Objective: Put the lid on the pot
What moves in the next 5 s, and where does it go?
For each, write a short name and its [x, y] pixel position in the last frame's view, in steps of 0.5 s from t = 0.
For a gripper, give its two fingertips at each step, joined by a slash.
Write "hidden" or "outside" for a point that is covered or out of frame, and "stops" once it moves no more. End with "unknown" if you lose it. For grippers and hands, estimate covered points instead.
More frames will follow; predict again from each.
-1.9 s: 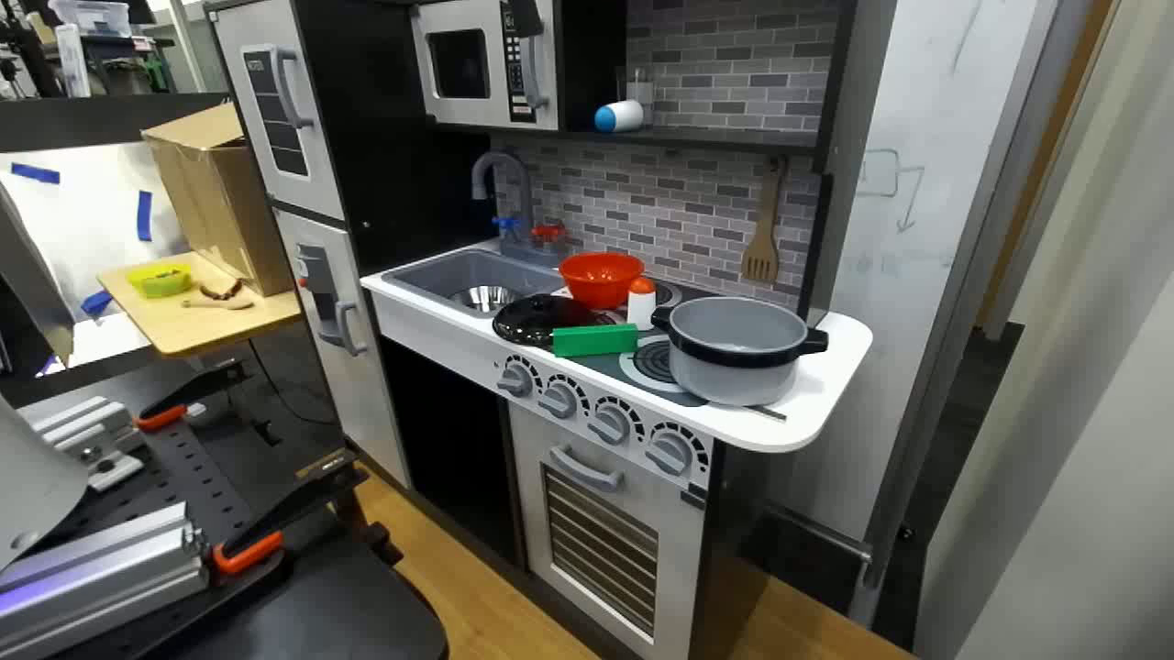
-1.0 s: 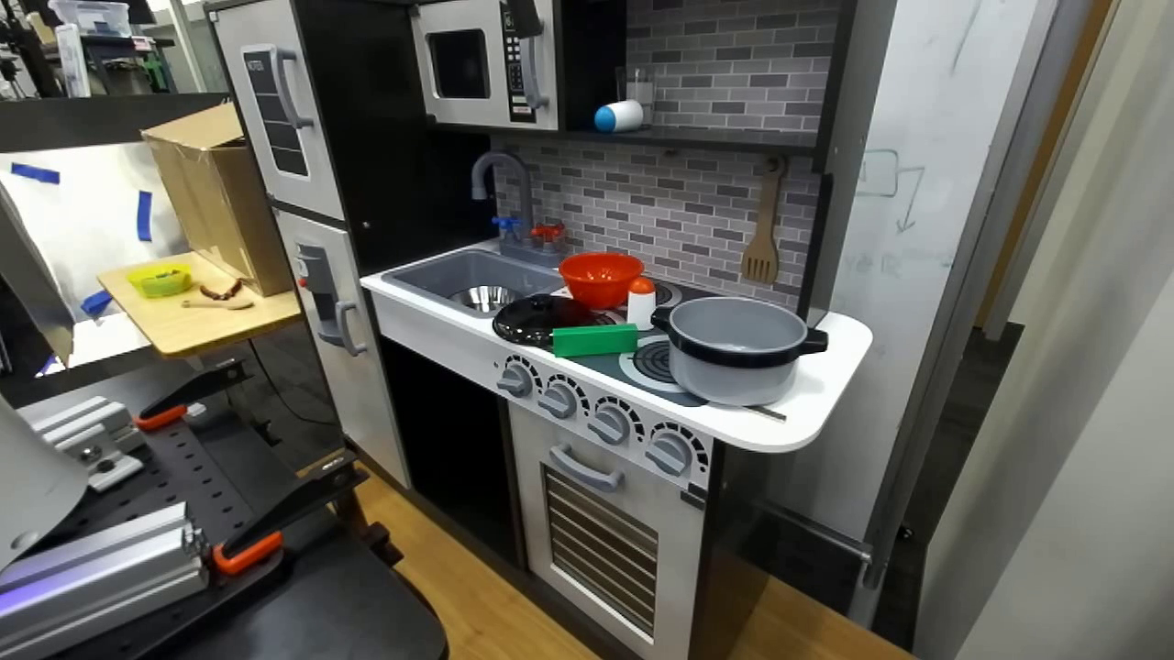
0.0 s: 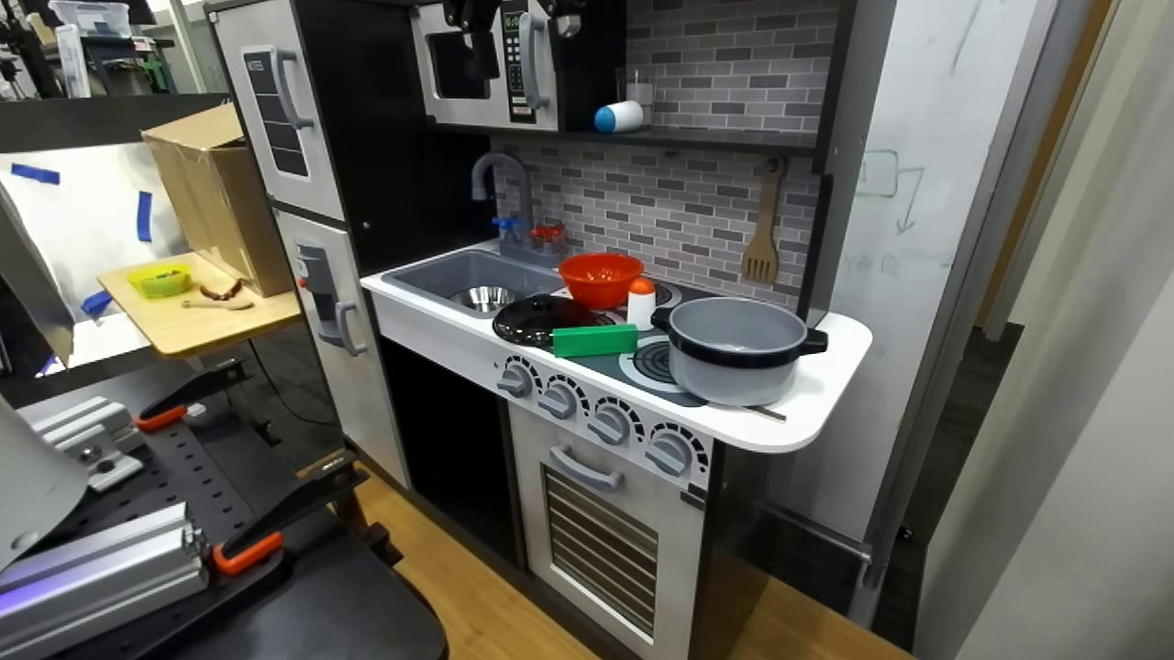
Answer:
black robot gripper: [488, 77]/[569, 71] [478, 113]/[557, 113] [467, 148]/[545, 155] [457, 180]/[534, 192] [447, 202]/[522, 217] [451, 229]/[521, 249] [490, 250]/[554, 272] [507, 263]/[570, 285] [507, 271]/[569, 293] [504, 278]/[565, 298] [501, 284]/[561, 304]

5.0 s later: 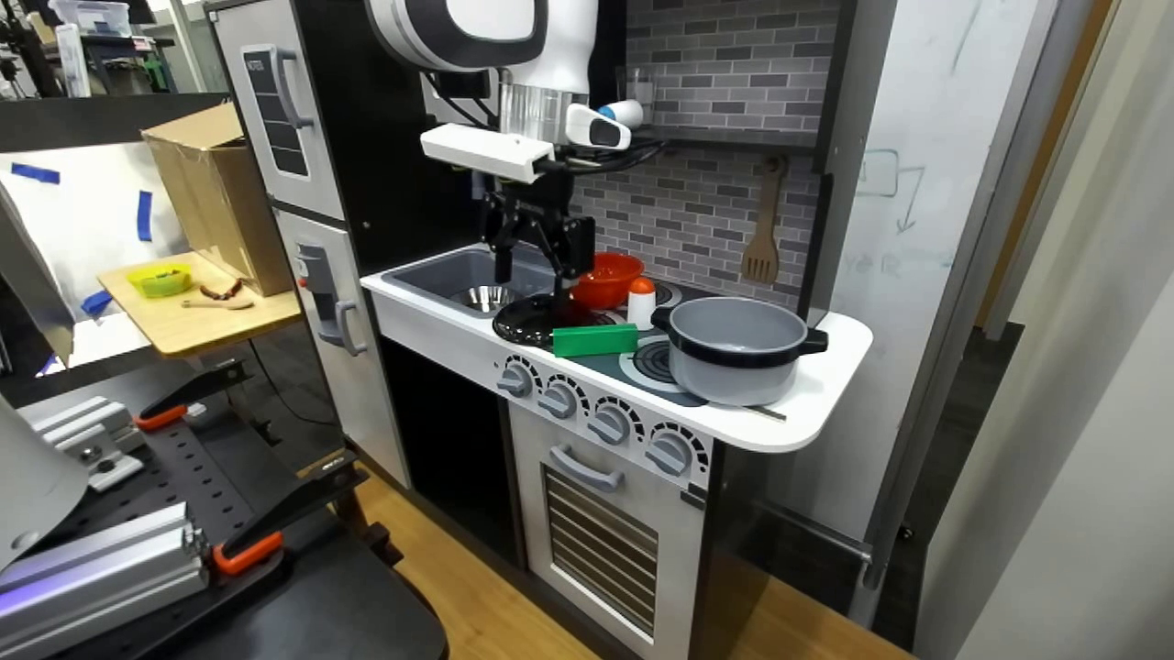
black pot lid: [545, 319] [545, 319] [545, 319] [546, 320] [543, 316] [498, 268] [469, 227] [501, 202] [572, 169] [621, 148] [635, 156]
black robot gripper: [501, 284]/[561, 304] [501, 288]/[560, 308] [504, 293]/[559, 311] [525, 300]/[554, 308] [528, 296]/[541, 302] [487, 249]/[500, 255] [459, 208]/[472, 214] [489, 182]/[502, 187] [559, 149]/[572, 153] [608, 128]/[619, 130] [625, 135]/[635, 136]

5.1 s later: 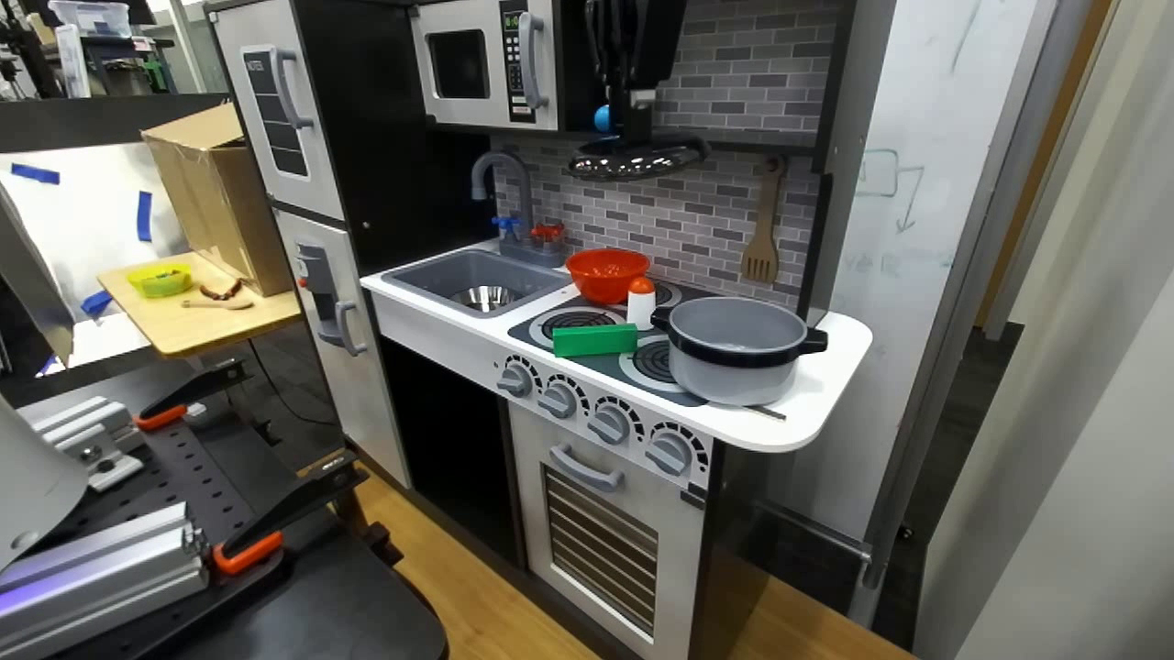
black pot lid: [637, 158] [643, 163] [656, 161] [657, 160] [645, 166] [633, 172] [644, 196] [681, 220] [697, 227] [703, 235] [703, 248]
black robot gripper: [627, 136]/[637, 137] [637, 140]/[643, 143] [651, 138]/[653, 141] [653, 136]/[653, 140] [641, 142]/[640, 147] [629, 148]/[628, 153] [640, 173]/[638, 178] [676, 197]/[674, 202] [694, 203]/[690, 209] [700, 210]/[696, 216] [701, 222]/[696, 227]

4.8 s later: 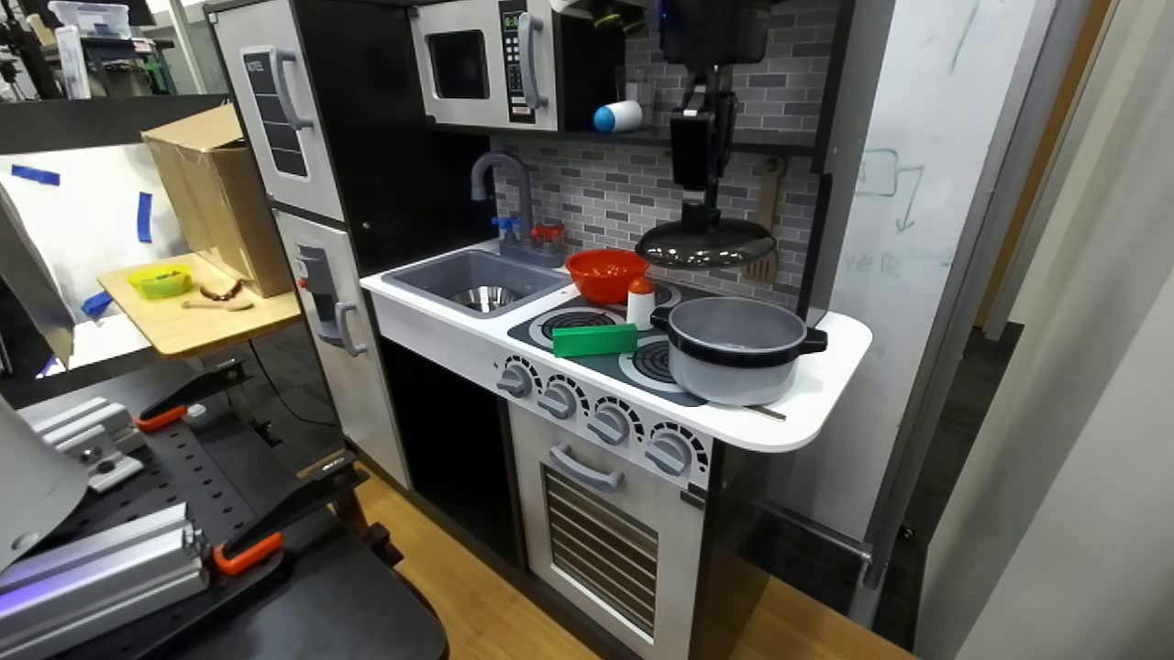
black pot lid: [704, 242] [701, 256] [697, 269] [697, 280] [698, 291] [704, 293] [716, 292] [732, 292] [737, 289] [729, 294] [706, 313]
black robot gripper: [703, 216]/[697, 222] [699, 230]/[693, 236] [695, 244]/[690, 249] [695, 256]/[689, 261] [696, 267]/[689, 272] [703, 270]/[695, 275] [714, 269]/[707, 274] [729, 269]/[722, 274] [735, 266]/[727, 271] [728, 270]/[720, 276] [706, 292]/[699, 297]

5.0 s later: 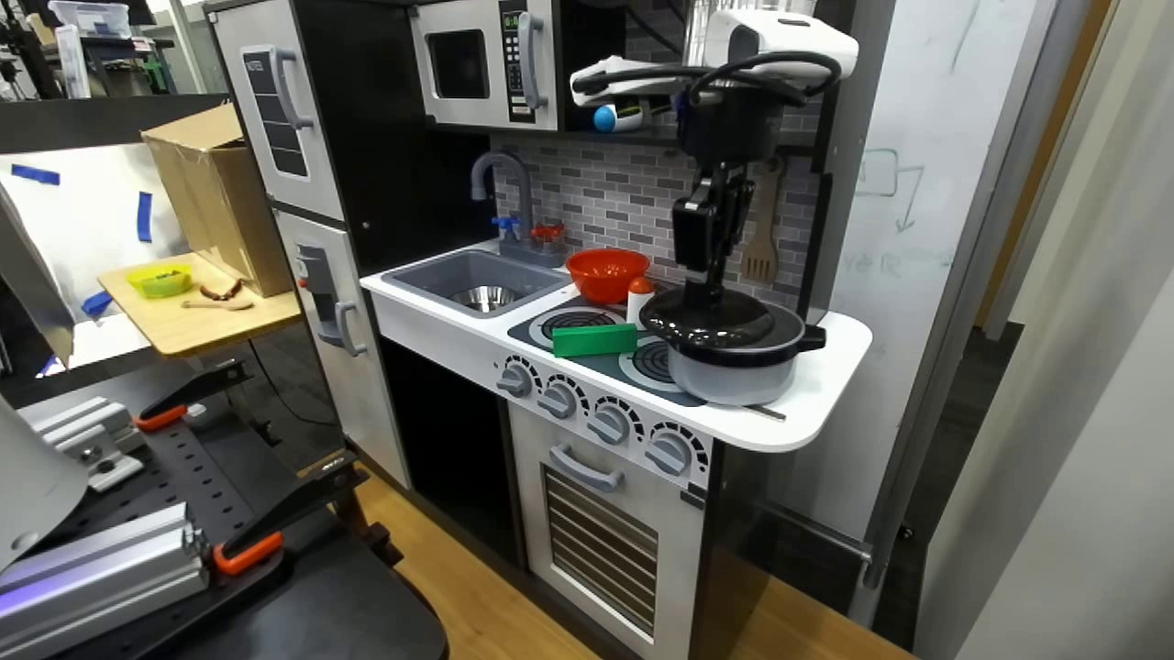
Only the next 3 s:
black robot gripper: [706, 292]/[699, 297] [708, 292]/[701, 297] [710, 290]/[703, 295] [716, 279]/[694, 303] [675, 250]/[645, 278] [579, 224]/[548, 253] [521, 188]/[487, 213]

